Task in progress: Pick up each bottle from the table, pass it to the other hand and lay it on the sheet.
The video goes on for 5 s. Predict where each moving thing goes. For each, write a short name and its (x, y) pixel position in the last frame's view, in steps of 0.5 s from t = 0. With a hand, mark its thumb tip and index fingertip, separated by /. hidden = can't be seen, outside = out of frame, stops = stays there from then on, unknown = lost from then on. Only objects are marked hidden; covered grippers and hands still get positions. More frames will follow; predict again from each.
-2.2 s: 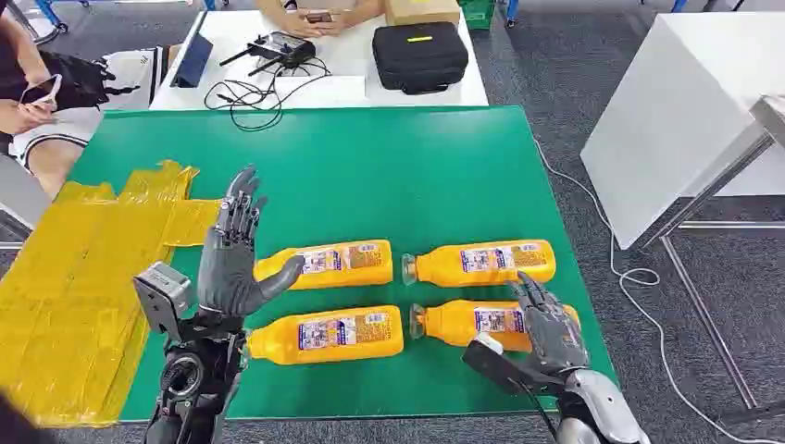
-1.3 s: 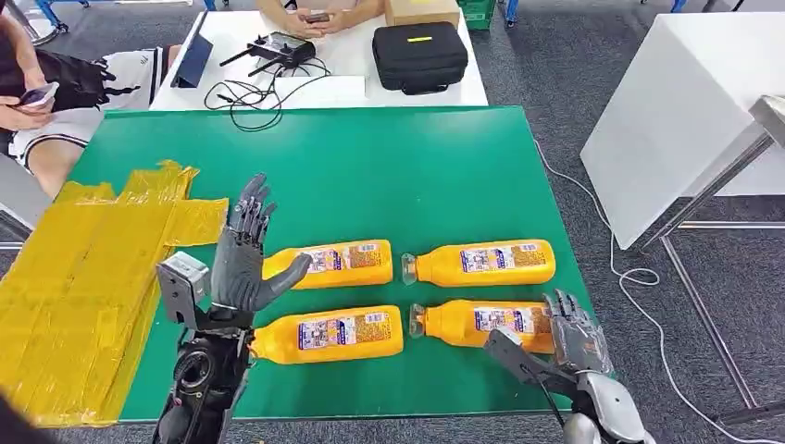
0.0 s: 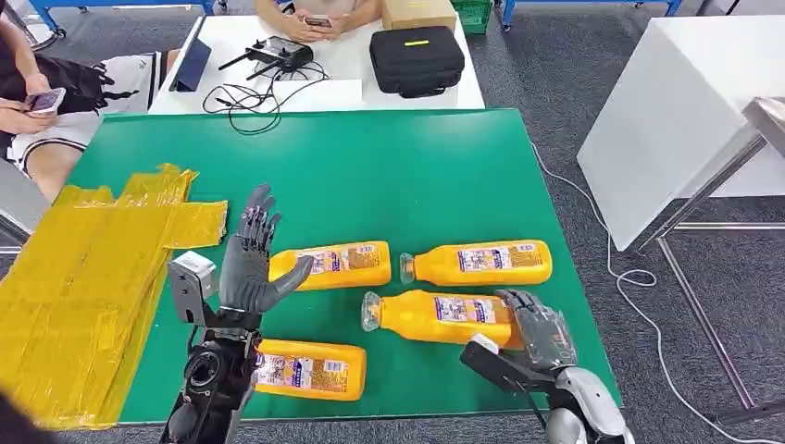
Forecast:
orange detergent bottle: (451, 318) (510, 257) (455, 233) (373, 218) (291, 216) (241, 246) (244, 245) (230, 235) (175, 211) (121, 186) (92, 200)
left robot hand: (309, 259)/(266, 188) (311, 263)/(268, 191) (324, 267)/(282, 183) (340, 270)/(299, 173) (346, 273)/(305, 165) (322, 272)/(282, 164) (323, 275)/(288, 183) (298, 268)/(261, 202) (218, 244)/(169, 187) (139, 221)/(76, 171) (106, 228)/(48, 185)
right robot hand: (500, 348)/(498, 292) (545, 308)/(563, 251) (491, 286)/(512, 222) (411, 268)/(431, 196) (343, 263)/(353, 183) (327, 290)/(307, 209) (328, 292)/(306, 213) (354, 290)/(347, 210) (400, 284)/(437, 201) (447, 277)/(527, 192) (459, 278)/(543, 193)
human hand (person in black) on the right: (29, 93)/(50, 91) (27, 91)/(47, 88) (28, 90)/(47, 87) (29, 88)/(48, 86) (46, 77)/(64, 85) (125, 35)/(138, 64) (171, 20)/(176, 42) (162, 42)/(159, 57) (131, 76)/(133, 87) (99, 111)/(107, 117) (99, 113)/(110, 115)
human hand (person in light shirt) on the right: (329, 17)/(315, 32) (310, 21)/(307, 32) (313, 20)/(308, 32) (321, 18)/(312, 32) (328, 16)/(315, 32) stops

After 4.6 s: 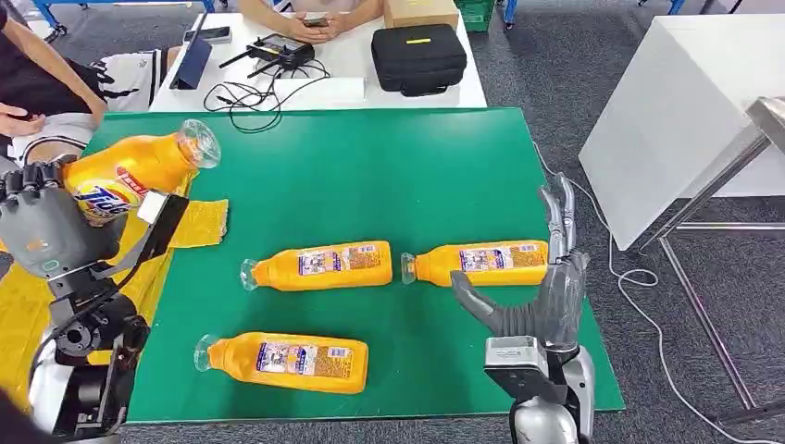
orange detergent bottle: (110, 182) (87, 204) (71, 226) (93, 246) (146, 262) (159, 267) stops
left robot hand: (123, 216)/(58, 168) (102, 231)/(46, 189) (88, 246)/(40, 210) (108, 262)/(65, 229) (157, 272)/(132, 241) (204, 265)/(192, 225) (266, 251)/(239, 188) (298, 254)/(243, 164) (304, 281)/(250, 188) (313, 278)/(256, 177) (314, 273)/(255, 173)
right robot hand: (456, 276)/(545, 190) (460, 278)/(543, 194) (462, 279)/(542, 197) (461, 275)/(540, 193) (458, 266)/(531, 185) (470, 260)/(541, 183) (498, 261)/(564, 188) (498, 278)/(504, 205) (488, 288)/(482, 217) (493, 292)/(491, 239) (493, 293)/(491, 243)
human hand (person in black) on the left: (27, 112)/(44, 118) (28, 110)/(46, 118) (29, 109)/(47, 118) (29, 109)/(47, 118) (30, 109)/(47, 118) (31, 109)/(47, 118) (29, 109)/(47, 118) (32, 109)/(48, 118) (33, 109)/(49, 118) (33, 109)/(49, 118) (56, 133)/(73, 137)
human hand (person in black) on the right: (93, 118)/(102, 123) (100, 112)/(112, 113) (106, 108)/(120, 106) stops

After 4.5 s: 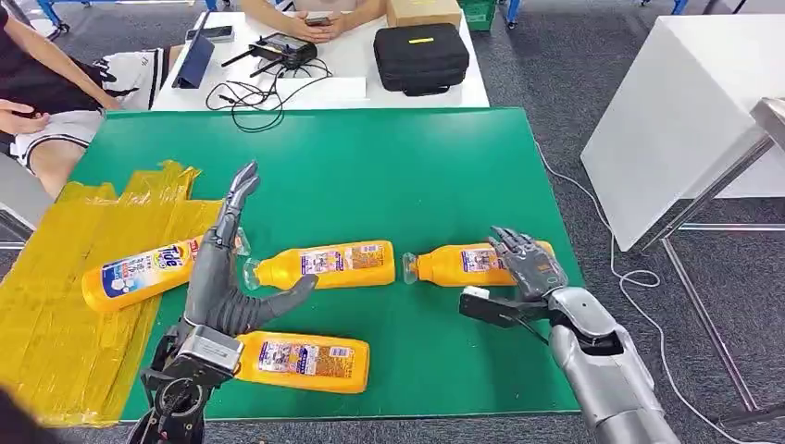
orange detergent bottle: (161, 269) (161, 269) (161, 269) (159, 267) (149, 258) (163, 200) (194, 111) (214, 91) stops
orange detergent bottle: (482, 264) (479, 266) (475, 269) (483, 260) (534, 203) (468, 193) (323, 213) (270, 232) (264, 237) (252, 225) (246, 219)
orange detergent bottle: (320, 266) (320, 266) (319, 266) (317, 266) (306, 267) stops
left robot hand: (313, 278)/(256, 177) (314, 273)/(255, 173) (315, 268)/(255, 170) (315, 265)/(254, 168) (316, 271)/(258, 172) (320, 269)/(264, 166) (325, 263)/(272, 153) (316, 270)/(266, 159) (314, 272)/(280, 191) (303, 257)/(273, 187) (297, 248)/(265, 180)
right robot hand: (493, 292)/(491, 239) (493, 293)/(491, 243) (493, 294)/(492, 246) (499, 287)/(505, 241) (526, 247)/(568, 203) (469, 245)/(505, 188) (354, 268)/(358, 190) (316, 283)/(307, 201) (311, 290)/(296, 206) (300, 296)/(302, 202) (296, 299)/(304, 200)
human hand (person in black) on the left: (33, 109)/(49, 118) (56, 133)/(73, 137) (80, 156)/(96, 157) (101, 182)/(116, 184) (114, 217)/(117, 239) (148, 194)/(152, 220) (196, 132)/(209, 152) (218, 123)/(233, 142) (139, 97)/(147, 113) (75, 99)/(81, 110) (52, 105)/(61, 118)
human hand (person in black) on the right: (108, 108)/(124, 107) (107, 108)/(123, 108) (107, 109)/(122, 108) (107, 109)/(122, 109) (108, 109)/(122, 109) (108, 108)/(122, 108) (107, 107)/(120, 107) (100, 93)/(112, 97) (100, 91)/(113, 96) (104, 104)/(119, 104) (165, 45)/(167, 60)
human hand (person in light shirt) on the left: (310, 16)/(325, 36) (302, 12)/(314, 30) (293, 9)/(302, 25) (276, 7)/(281, 21) (230, 9)/(223, 19) (208, 9)/(197, 19) (204, 9)/(192, 21) (206, 9)/(195, 19) (238, 5)/(244, 13) (255, 3)/(264, 12) (294, 2)/(300, 10)

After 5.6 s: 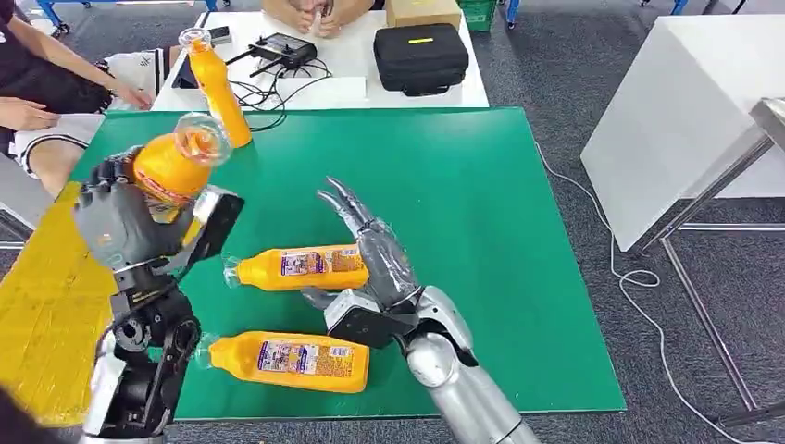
orange detergent bottle: (169, 172) (119, 191) (91, 217) (95, 242) (94, 248) (94, 255) (96, 240) (113, 170) (140, 90) (153, 92) (156, 92)
orange detergent bottle: (286, 362) (286, 362) (286, 362) (286, 362) (286, 362) (286, 362) (286, 362) (286, 361) (287, 359) (289, 358) (296, 349)
left robot hand: (194, 209)/(139, 151) (151, 212)/(107, 162) (128, 223)/(84, 177) (140, 230)/(81, 183) (158, 217)/(89, 168) (176, 204)/(97, 153) (181, 190)/(83, 139) (180, 181)/(64, 129) (182, 178)/(62, 128) stops
right robot hand: (305, 292)/(319, 193) (311, 289)/(326, 190) (316, 285)/(332, 187) (311, 298)/(322, 201) (290, 336)/(288, 241) (269, 375)/(253, 281) (273, 385)/(251, 297) (291, 384)/(268, 306) (304, 390)/(278, 320) (310, 389)/(283, 323) (317, 384)/(292, 320)
human hand (person in black) on the left: (45, 107)/(58, 120) (41, 106)/(55, 119) (38, 105)/(53, 119) (38, 106)/(52, 120) (37, 107)/(50, 121) (36, 109)/(48, 123) (36, 174)/(56, 183) (79, 183)/(99, 195) (136, 90)/(144, 110) (123, 60)/(129, 77) (91, 95)/(91, 114)
human hand (person in black) on the right: (133, 104)/(152, 102) (119, 107)/(138, 104) (110, 108)/(129, 106) (110, 108)/(128, 107) (108, 108)/(125, 107) (106, 108)/(121, 108) (107, 108)/(122, 108) (106, 102)/(122, 104) (122, 77)/(134, 86) (166, 37)/(171, 55) (149, 61)/(165, 70)

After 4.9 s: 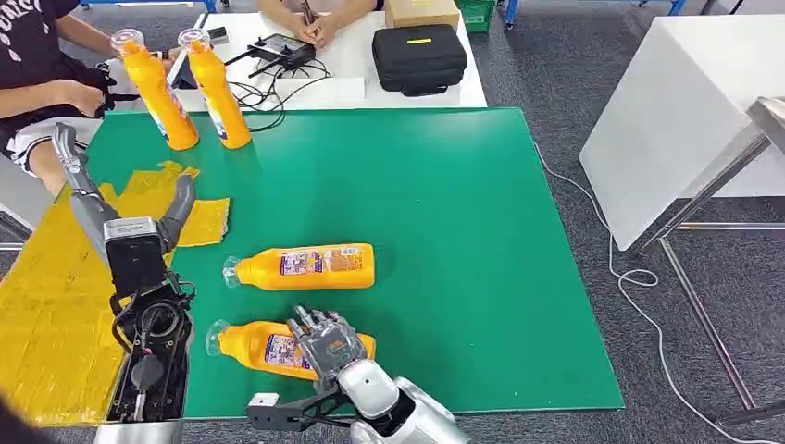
orange detergent bottle: (294, 351) (301, 344) (308, 338) (376, 254) (456, 179) (412, 196) (292, 235) (256, 248) stops
left robot hand: (186, 177)/(67, 128) (187, 177)/(69, 129) (188, 178)/(70, 130) (228, 209)/(150, 142) (297, 250)/(263, 161) (327, 270)/(304, 169) (327, 283)/(313, 174) (324, 288)/(311, 181) (320, 288)/(307, 212) stops
right robot hand: (315, 385)/(290, 321) (321, 379)/(298, 316) (327, 373)/(306, 311) (369, 302)/(396, 241) (422, 236)/(496, 181) (396, 254)/(452, 189) (319, 300)/(330, 208) (298, 316)/(289, 217) (296, 315)/(287, 218) stops
human hand (person in black) on the left: (98, 93)/(97, 114) (73, 99)/(76, 115) (47, 104)/(55, 116) (36, 107)/(46, 118) (33, 107)/(44, 119) (33, 107)/(44, 119) (33, 107)/(44, 119) (33, 107)/(44, 119) (34, 107)/(44, 119) outside (15, 110)/(33, 117)
human hand (person in black) on the right: (152, 55)/(168, 65) (140, 78)/(158, 83) (128, 101)/(147, 102) (124, 107)/(142, 107) (119, 108)/(140, 107) (132, 84)/(150, 89) (158, 38)/(170, 55) (177, 28)/(175, 48) (140, 16)/(139, 31) (33, 76)/(52, 87) (3, 95)/(25, 107)
human hand (person in light shirt) on the left: (307, 16)/(314, 39) (304, 15)/(314, 38) (301, 15)/(314, 37) (302, 8)/(311, 24) (311, 6)/(318, 18) (319, 6)/(325, 18) (322, 5)/(326, 19) (320, 6)/(326, 22) (322, 12)/(330, 30) (320, 15)/(322, 32) (320, 16)/(319, 31)
human hand (person in light shirt) on the right: (318, 18)/(309, 31) (324, 15)/(313, 26) (330, 11)/(317, 22) (328, 7)/(314, 18) (332, 11)/(320, 20) (336, 13)/(326, 22) (337, 13)/(324, 21) (335, 15)/(322, 23) (336, 16)/(324, 23) (333, 19)/(332, 33) (331, 21)/(339, 34)

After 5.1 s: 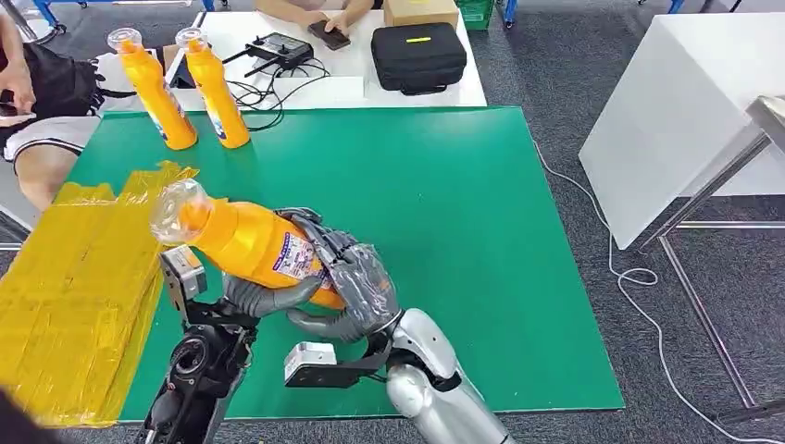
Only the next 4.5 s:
orange detergent bottle: (251, 245) (239, 240) (180, 202) (120, 165) (144, 154) (164, 209) (130, 237) (114, 237) (106, 210) (97, 186)
left robot hand: (318, 281)/(307, 211) (313, 272)/(294, 206) (226, 238)/(197, 167) (140, 203)/(100, 128) (174, 186)/(142, 117) (190, 232)/(175, 177) (158, 253)/(142, 206) (150, 249)/(124, 202) (172, 242)/(142, 198) (220, 222)/(191, 161)
right robot hand: (290, 313)/(288, 215) (290, 319)/(291, 218) (288, 326)/(288, 230) (286, 333)/(286, 242) (284, 330)/(287, 238) (288, 329)/(294, 239) (290, 331)/(293, 241) (290, 330)/(292, 242) (292, 329)/(294, 241) (321, 300)/(306, 224)
human hand (person in black) on the left: (15, 110)/(33, 117) (5, 98)/(21, 108) (11, 96)/(23, 110) (17, 95)/(24, 112) (14, 101)/(25, 119) (8, 106)/(21, 123) stops
human hand (person in black) on the right: (2, 96)/(24, 108) (7, 90)/(26, 103) (73, 56)/(82, 71) (138, 22)/(137, 38) (174, 25)/(172, 44) (176, 27)/(175, 48) (131, 26)/(137, 42) (125, 90)/(140, 93) (116, 107)/(134, 107) (112, 108)/(130, 107)
human hand (person in light shirt) on the left: (320, 16)/(319, 31) (323, 16)/(321, 31) (314, 17)/(316, 32) (306, 17)/(311, 34) (305, 13)/(305, 29) (294, 16)/(294, 30) (305, 15)/(307, 32) (312, 18)/(311, 34) (314, 20)/(317, 35) (316, 24)/(322, 38)
human hand (person in light shirt) on the right: (330, 22)/(341, 33) (332, 22)/(340, 34) (331, 20)/(327, 32) (329, 19)/(315, 30) (323, 8)/(316, 20) (311, 7)/(304, 21) (315, 4)/(307, 17) (320, 4)/(311, 15) (305, 8)/(288, 14) (300, 8)/(282, 13)

